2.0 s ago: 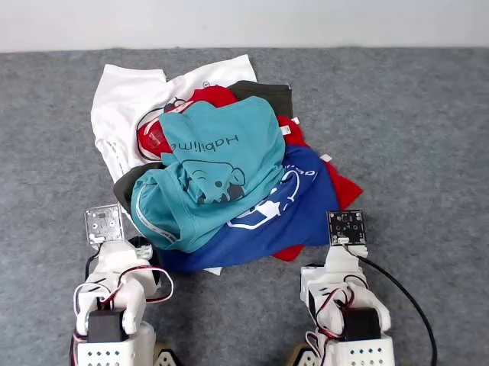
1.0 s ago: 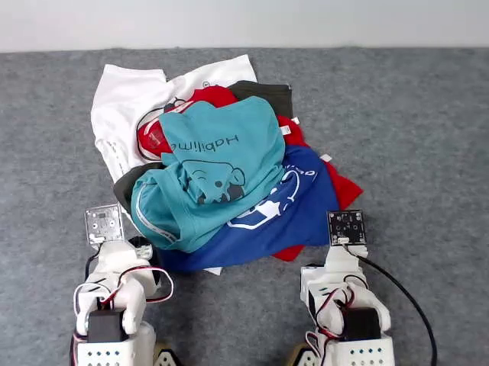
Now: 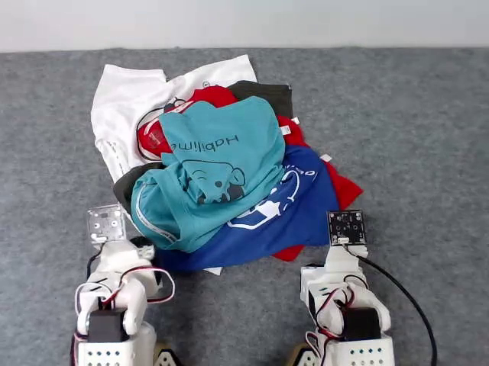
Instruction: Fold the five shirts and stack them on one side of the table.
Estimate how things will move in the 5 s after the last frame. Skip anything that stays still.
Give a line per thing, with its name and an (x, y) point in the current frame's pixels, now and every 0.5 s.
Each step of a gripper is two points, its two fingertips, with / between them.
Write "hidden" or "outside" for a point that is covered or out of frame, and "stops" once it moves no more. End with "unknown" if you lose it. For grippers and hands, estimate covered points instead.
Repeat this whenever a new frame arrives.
teal printed T-shirt: (209, 172) (209, 172) (209, 172) (209, 172) (209, 172) (209, 172) (211, 168) (205, 140) (98, 67) (9, 30) hidden
blue printed T-shirt: (255, 212) (255, 212) (255, 212) (255, 212) (255, 212) (255, 212) (257, 207) (241, 180) (131, 101) (40, 84) hidden
red T-shirt: (252, 168) (252, 168) (252, 168) (252, 168) (252, 168) (252, 168) (252, 167) (246, 156) (140, 109) (53, 105) hidden
dark olive T-shirt: (214, 153) (214, 153) (214, 153) (214, 153) (214, 153) (214, 153) (214, 153) (214, 145) (162, 141) (79, 169) (42, 199)
left gripper: (128, 235)/(132, 235) (142, 228)/(150, 231) (147, 213)/(161, 221) (163, 205)/(178, 230) (191, 204)/(201, 244) (218, 200)/(223, 252) (226, 212)/(231, 230) (202, 169)/(206, 175) (76, 114)/(80, 119) outside outside

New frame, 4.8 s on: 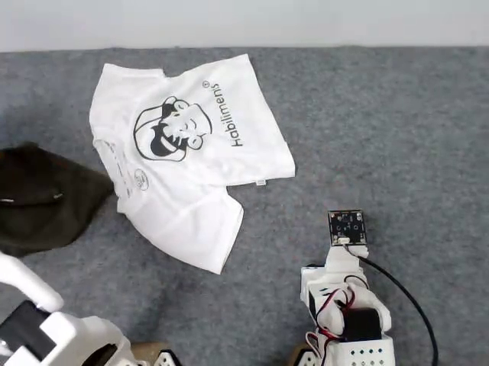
red T-shirt: hidden (2, 192) (40, 192) stops
dark olive T-shirt: (43, 198) (41, 201) (44, 210) stops
left gripper: outside outside outside (4, 133)/(37, 164) (87, 175)/(109, 217) (171, 217)/(182, 269) (204, 235)/(213, 284) (212, 240)/(223, 276) (213, 242)/(221, 264) (214, 242)/(218, 251) (182, 216)/(186, 222)

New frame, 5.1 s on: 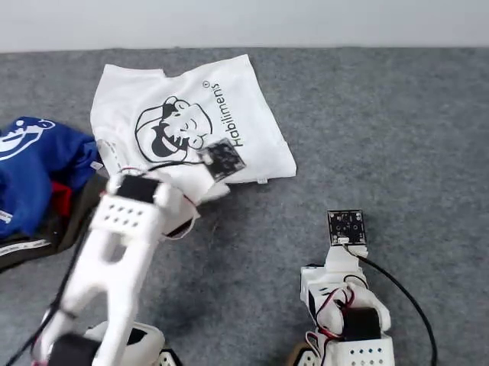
white printed T-shirt: (186, 142) (184, 143) (179, 146) (179, 148) (179, 149) (179, 150) (179, 151) (179, 151) (179, 151) (180, 156) (174, 141)
left gripper: (174, 210)/(178, 216) (122, 215)/(127, 220) (93, 222)/(97, 226) (92, 227)/(96, 231) (93, 229)/(98, 233) (95, 231)/(100, 235) (96, 233)/(101, 236) (96, 233)/(101, 236) (96, 233)/(101, 236) (96, 233)/(101, 236) (49, 161)/(56, 164)
right gripper: (330, 255)/(335, 255) (330, 255)/(335, 255) (313, 257)/(318, 256) (305, 258)/(310, 255) (311, 248)/(318, 244) (302, 214)/(315, 202) (276, 201)/(293, 181) (260, 204)/(277, 183) (264, 193)/(270, 188) (264, 203)/(269, 198) (286, 150)/(292, 145)

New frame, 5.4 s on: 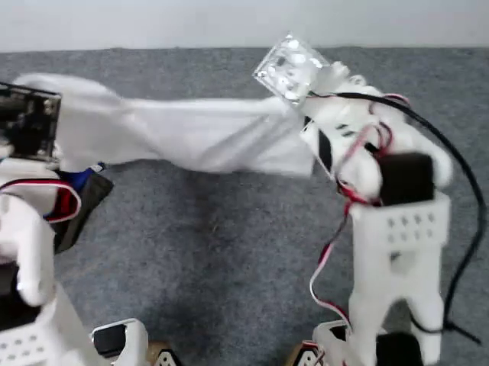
white printed T-shirt: (170, 130) (175, 145) (189, 175) (214, 187) (241, 165) (249, 155) (250, 172) (252, 188) (252, 195) stops
left gripper: (11, 103)/(20, 105) outside outside (41, 63)/(50, 67) (115, 19)/(124, 26) (142, 29)/(150, 37) (151, 97)/(157, 104) (159, 165)/(164, 172) (167, 202)/(173, 222) (167, 206)/(177, 240) (115, 197)/(131, 229)
right gripper: (304, 108)/(311, 103) (387, 84)/(405, 76) (408, 132)/(428, 123) (399, 158)/(416, 151) (381, 121)/(395, 115) (378, 107)/(390, 101) (372, 142)/(382, 137) (366, 178)/(373, 173) (365, 205)/(378, 195) (373, 211)/(393, 194) (348, 201)/(370, 183)

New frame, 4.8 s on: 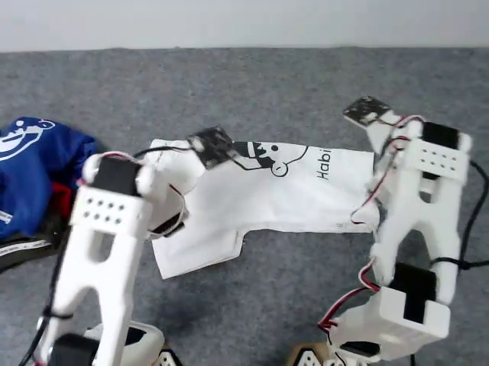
left gripper: (160, 198)/(174, 233) (56, 199)/(74, 227) (0, 210)/(13, 237) (0, 213)/(13, 238) (0, 213)/(17, 237) (0, 212)/(21, 236) (4, 211)/(26, 235) (9, 209)/(32, 234) (11, 209)/(34, 234) stops
right gripper: (384, 200)/(405, 183) (292, 214)/(308, 193) (202, 263)/(198, 237) (191, 258)/(190, 252) (188, 231)/(188, 225) (186, 204)/(186, 197) (179, 204)/(179, 197) (172, 204)/(172, 197) (167, 205)/(167, 198) (162, 207)/(163, 200) (157, 209)/(158, 201)

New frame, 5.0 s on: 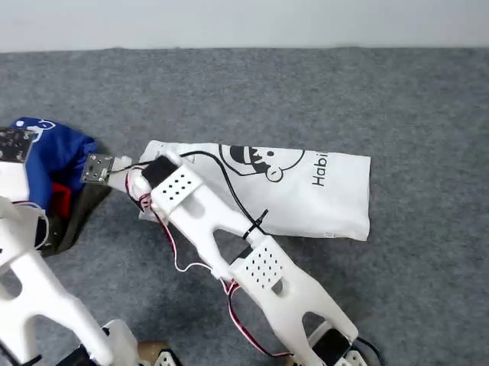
white printed T-shirt: (254, 189) (254, 189) (254, 189) (254, 189) (254, 189) (254, 189) (254, 189) (263, 197) (324, 211) (307, 207) (283, 200)
left gripper: (14, 210)/(37, 235) (14, 211)/(37, 235) (15, 212)/(38, 236) (15, 212)/(39, 236) (15, 212)/(39, 236) (15, 212)/(39, 236) (15, 212)/(39, 236) (15, 212)/(39, 236) (19, 211)/(42, 235) (32, 206)/(55, 231) (32, 206)/(55, 231)
right gripper: (157, 209)/(158, 201) (183, 205)/(185, 194) (209, 201)/(211, 187) (240, 199)/(245, 182) (296, 205)/(310, 185) (328, 205)/(347, 188) (345, 200)/(365, 191) (348, 213)/(356, 209) (413, 220)/(419, 217) (360, 194)/(367, 190) (283, 169)/(290, 165)

